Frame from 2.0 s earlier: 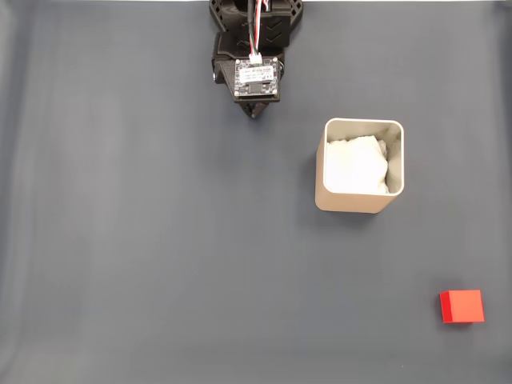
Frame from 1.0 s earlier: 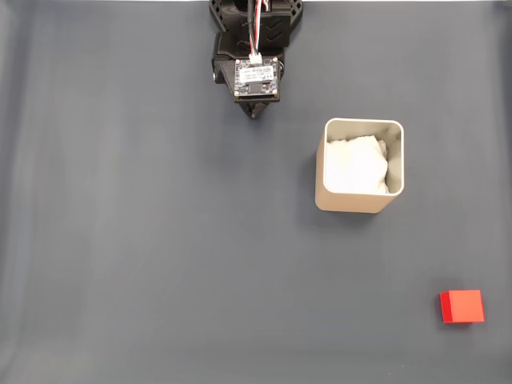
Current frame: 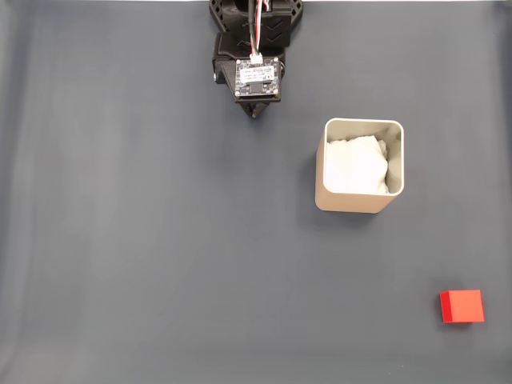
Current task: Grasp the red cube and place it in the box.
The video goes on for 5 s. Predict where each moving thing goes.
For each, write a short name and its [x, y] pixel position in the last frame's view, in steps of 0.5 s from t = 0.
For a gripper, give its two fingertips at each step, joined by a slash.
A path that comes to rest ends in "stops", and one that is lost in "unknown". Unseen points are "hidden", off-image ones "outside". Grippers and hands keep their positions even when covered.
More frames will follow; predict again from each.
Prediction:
black robot gripper: [252, 117]/[255, 118] [251, 135]/[255, 136] [250, 161]/[256, 162] [311, 171]/[317, 171] [392, 158]/[398, 156] [438, 170]/[444, 166] [450, 223]/[461, 219] [443, 256]/[478, 238] [454, 282]/[494, 249] [448, 303]/[490, 270] [440, 305]/[482, 276]

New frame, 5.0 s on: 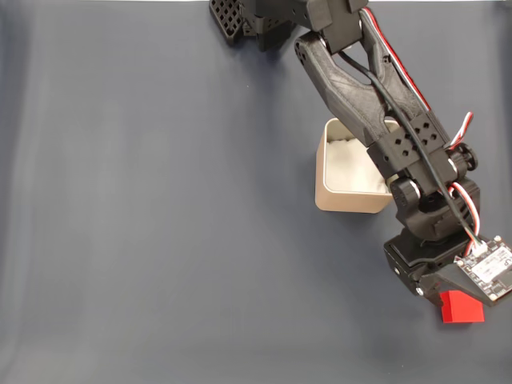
red cube: [462, 306] [462, 306] [462, 306] [462, 306] [461, 307] [460, 308] [459, 312] [460, 313] [460, 305] [458, 286] [455, 266]
black robot gripper: [440, 305]/[482, 276] [441, 310]/[483, 280] [442, 315]/[484, 283] [444, 319]/[485, 287] [445, 320]/[482, 290] [445, 320]/[475, 297] [444, 320]/[471, 301] [443, 319]/[471, 301] [442, 311]/[471, 293] [439, 291]/[469, 272] [436, 272]/[468, 252]

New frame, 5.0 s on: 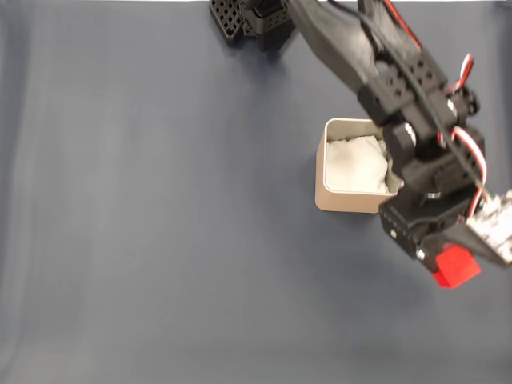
red cube: [455, 266] [436, 218] [416, 169] [390, 156] [366, 151] [357, 149] [354, 152] [350, 162] stops
black robot gripper: [436, 272]/[468, 252] [416, 223]/[450, 204] [395, 174]/[433, 155] [370, 161]/[407, 144] [346, 156]/[383, 140] [337, 154]/[375, 140] [338, 153]/[380, 134] [341, 153]/[393, 122] [341, 153]/[422, 90] [342, 154]/[423, 90] [339, 157]/[384, 130]

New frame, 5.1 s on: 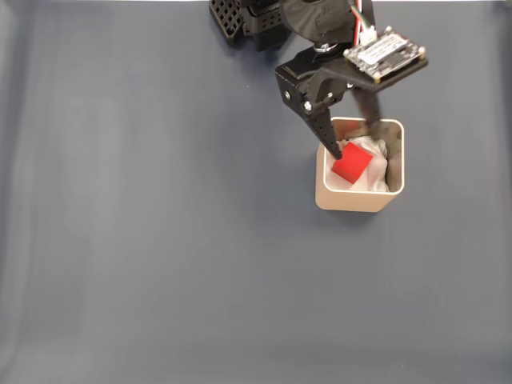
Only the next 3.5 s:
black robot gripper: [338, 158]/[376, 138] [293, 163]/[300, 162] [250, 152]/[257, 153] [244, 139]/[249, 141] [250, 135]/[254, 137] [255, 120]/[258, 121] [253, 116]/[256, 118] [253, 116]/[256, 118]

